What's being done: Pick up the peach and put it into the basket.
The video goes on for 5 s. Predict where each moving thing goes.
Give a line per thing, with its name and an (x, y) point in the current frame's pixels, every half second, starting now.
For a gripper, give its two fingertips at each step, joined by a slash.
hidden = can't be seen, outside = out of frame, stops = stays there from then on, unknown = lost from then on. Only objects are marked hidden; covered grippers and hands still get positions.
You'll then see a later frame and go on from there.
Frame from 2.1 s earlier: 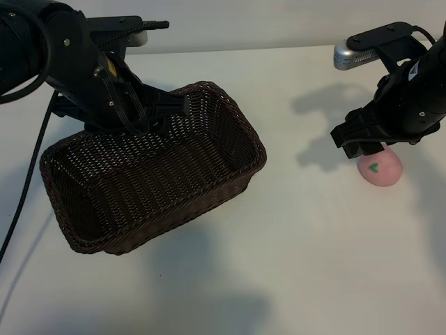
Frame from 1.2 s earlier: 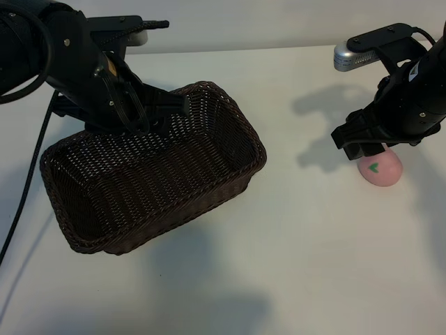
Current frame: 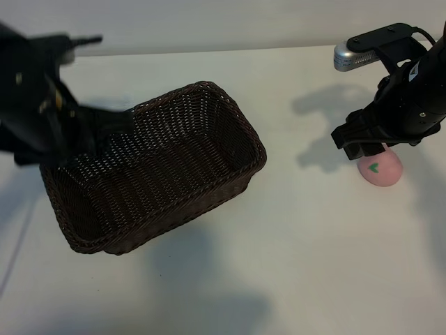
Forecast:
dark brown wicker basket: (153, 170) (149, 168) (150, 169) (153, 170) (164, 171) (169, 172) (169, 172) (169, 172) (170, 172) (172, 173) (177, 179)
robot's left gripper: (62, 158)/(102, 152) (51, 216)/(87, 202) (52, 211)/(87, 198) (55, 212)/(90, 199) (66, 189)/(101, 175) (55, 202)/(91, 190) (45, 203)/(78, 188) (66, 204)/(97, 190) (82, 211)/(111, 197) (87, 205)/(109, 195) (88, 184)/(109, 173)

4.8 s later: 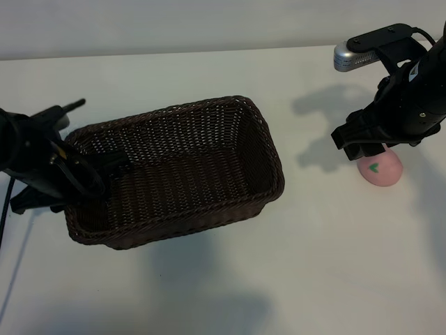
dark brown wicker basket: (174, 173) (181, 187) (189, 159) (204, 135) (223, 130) (230, 126) (231, 124) (235, 128) (237, 131) stops
robot's left gripper: (88, 199)/(110, 188) (92, 168)/(112, 157) (106, 143)/(122, 130) (116, 115)/(132, 102) (151, 121)/(167, 109) (151, 119)/(164, 107) (155, 128)/(168, 116) (154, 132)/(176, 111) (134, 100)/(161, 82) (70, 68)/(105, 61) outside

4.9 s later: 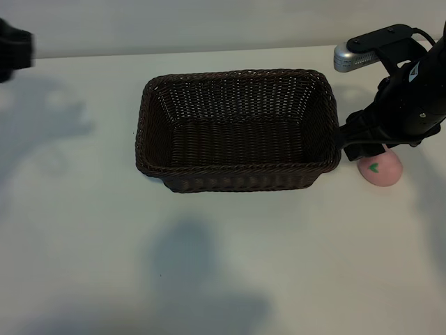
robot's left gripper: outside/(25, 37) outside outside outside outside outside outside outside outside outside outside
robot's right gripper: (351, 153)/(382, 144) (351, 153)/(382, 144) (351, 154)/(383, 144) (351, 154)/(383, 144) (351, 155)/(383, 145) (351, 154)/(383, 145) (351, 154)/(383, 144) (350, 151)/(382, 141) (376, 138)/(411, 129) (382, 151)/(416, 143) (378, 150)/(410, 143)

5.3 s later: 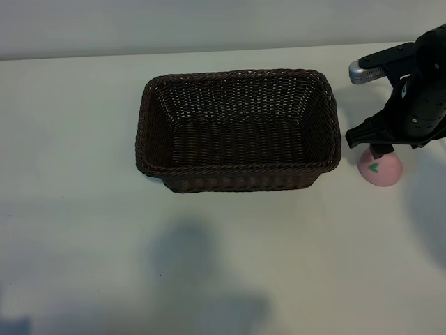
pink peach: (380, 166) (380, 166) (380, 166) (380, 166) (380, 166) (380, 166) (382, 166) (393, 126) (364, 108) (294, 116) (263, 137)
robot's right gripper: (376, 154)/(408, 146) (373, 153)/(405, 146) (373, 154)/(406, 146) (373, 153)/(405, 145) (366, 157)/(396, 150) (366, 163)/(396, 156) (380, 159)/(382, 159) (392, 120)/(395, 120) (375, 92)/(378, 91) (275, 99)/(278, 98) (257, 127)/(259, 126)

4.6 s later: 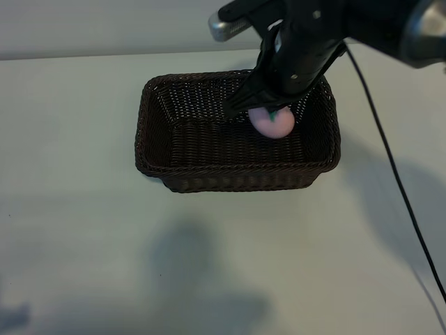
pink peach: (272, 119) (260, 142) (256, 145) (251, 148) stops
robot's right gripper: (267, 105)/(270, 104) (256, 133)/(259, 131) (242, 142)/(273, 124) (289, 100)/(321, 88) (407, 65)/(443, 61) (444, 32)/outside outside outside outside outside outside

